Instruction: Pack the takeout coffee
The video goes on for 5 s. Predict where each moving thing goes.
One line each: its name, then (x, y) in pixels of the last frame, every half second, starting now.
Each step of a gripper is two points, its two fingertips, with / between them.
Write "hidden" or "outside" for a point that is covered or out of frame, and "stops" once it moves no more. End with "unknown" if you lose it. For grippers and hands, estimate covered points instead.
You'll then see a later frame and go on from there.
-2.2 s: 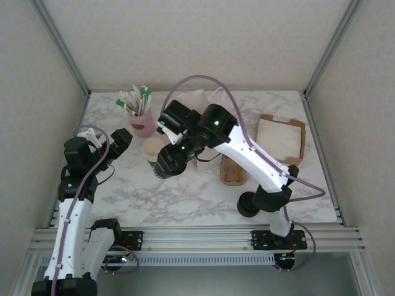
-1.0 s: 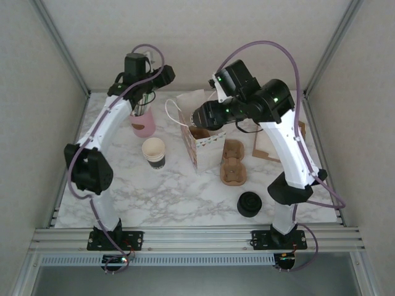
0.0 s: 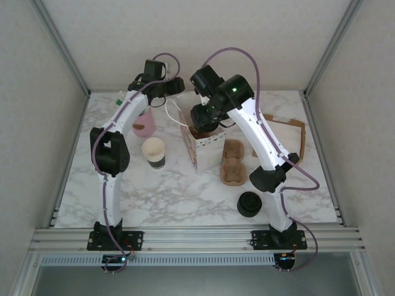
coffee cup with black lid: (202, 121) (202, 122) (201, 124) (200, 127) (200, 129) (201, 131) (197, 140) (196, 152) (197, 158) stops
white paper bag with handles: (201, 131) (201, 131) (201, 131) (201, 131) (201, 131) (201, 133) (199, 139) (196, 151) (196, 157) stops
brown pulp cup carrier: (202, 139) (202, 139) (202, 139) (202, 139) (202, 139) (202, 139) hidden (197, 158) stops
robot's left gripper: (171, 89)/(182, 86) (172, 90)/(183, 87) (175, 92)/(186, 89) (177, 93)/(189, 90) (178, 94)/(189, 92) (178, 101)/(189, 99) (177, 107)/(188, 105) (172, 109)/(183, 107) (166, 113)/(178, 110) (148, 120)/(160, 116) (147, 135)/(156, 131)
robot's right gripper: (200, 120)/(216, 116) (201, 120)/(217, 115) (199, 122)/(215, 116) (196, 125)/(211, 118) (197, 126)/(212, 119) (195, 129)/(210, 124) (191, 138)/(206, 132) (191, 151)/(206, 144) (193, 160)/(208, 153) (194, 158)/(209, 151) (194, 161)/(209, 155)

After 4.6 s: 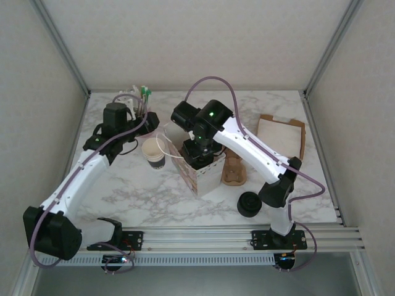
coffee cup with black lid: (199, 160) (199, 161) (200, 162) (200, 163) (200, 164) (200, 164) (200, 164) (201, 165) (202, 166) (203, 168) (204, 170)
robot's left gripper: (143, 121)/(156, 117) (149, 138)/(158, 135) (160, 143)/(169, 140) (160, 142)/(169, 139) (158, 140)/(167, 138) (147, 139)/(159, 135) (143, 142)/(161, 137) stops
robot's right gripper: (194, 158)/(209, 151) (195, 162)/(210, 156) (198, 163)/(212, 157) (196, 166)/(211, 160) (196, 167)/(211, 160) (196, 166)/(211, 160) (197, 167)/(211, 161) (197, 168)/(211, 161) (198, 169)/(212, 162) (201, 172)/(215, 166) (201, 173)/(215, 166)

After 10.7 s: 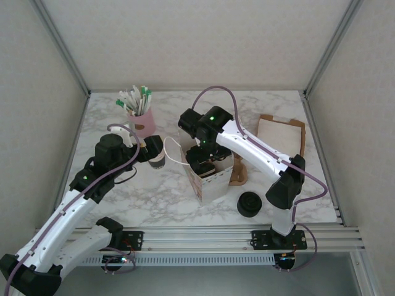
robot's left gripper: (142, 143)/(160, 138) (141, 143)/(159, 138) (139, 141)/(158, 135) (133, 138)/(152, 132) (122, 136)/(140, 129) (107, 137)/(125, 129) (121, 139)/(141, 130) (109, 135)/(128, 122) (114, 121)/(128, 113) (126, 112)/(135, 109) (128, 109)/(134, 107)
robot's right gripper: (198, 166)/(219, 157) (197, 166)/(218, 156) (195, 162)/(217, 153) (196, 156)/(219, 146) (217, 145)/(243, 137) (253, 137)/(281, 137) (259, 134)/(281, 143) (261, 137)/(274, 146) (260, 135)/(268, 141) (257, 134)/(266, 140) (256, 134)/(265, 140)

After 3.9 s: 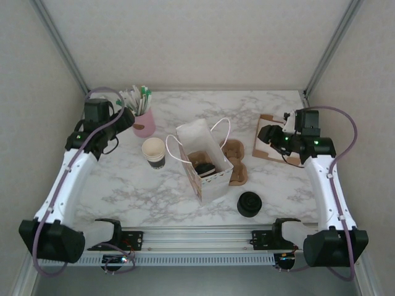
brown stir stick: (136, 116) hidden hidden hidden hidden hidden hidden hidden hidden (131, 106) (134, 97)
robot's left gripper: (112, 123)/(127, 114) (125, 114)/(134, 110) (128, 109)/(134, 108) (127, 110)/(134, 108) (128, 110)/(134, 109) (130, 109)/(133, 108) (129, 110)/(133, 109) (131, 109)/(131, 109) (121, 94)/(121, 94) (121, 83)/(122, 83) (124, 71)/(124, 71)

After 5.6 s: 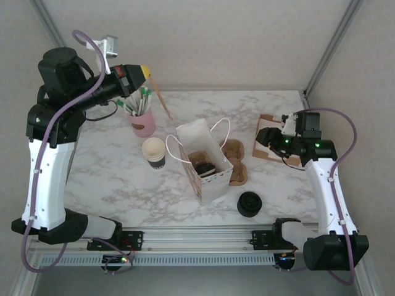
brown stir stick: (160, 96) (181, 109) (194, 112) (200, 135) (205, 157) (206, 162) stops
white paper napkin: (278, 139) (278, 139) (278, 139) (278, 139) (278, 139) (278, 139) (278, 139) (278, 139) (279, 139) (278, 133) (278, 125)
robot's left gripper: (148, 69)/(149, 69) (174, 78)/(175, 78) (190, 92)/(190, 92) (206, 115)/(214, 117) (176, 114)/(194, 116) (145, 117)/(162, 112) (147, 118)/(163, 112) (147, 117)/(163, 111) (147, 117)/(163, 110) (146, 117)/(162, 110) (141, 114)/(157, 108)
robot's right gripper: (257, 138)/(266, 144) (257, 138)/(266, 144) (257, 138)/(266, 144) (256, 139)/(265, 146) (263, 139)/(275, 146) (272, 140)/(283, 145) (271, 137)/(282, 141) (274, 139)/(279, 141) (276, 137)/(280, 138) (279, 136)/(279, 136) (290, 112)/(290, 112)

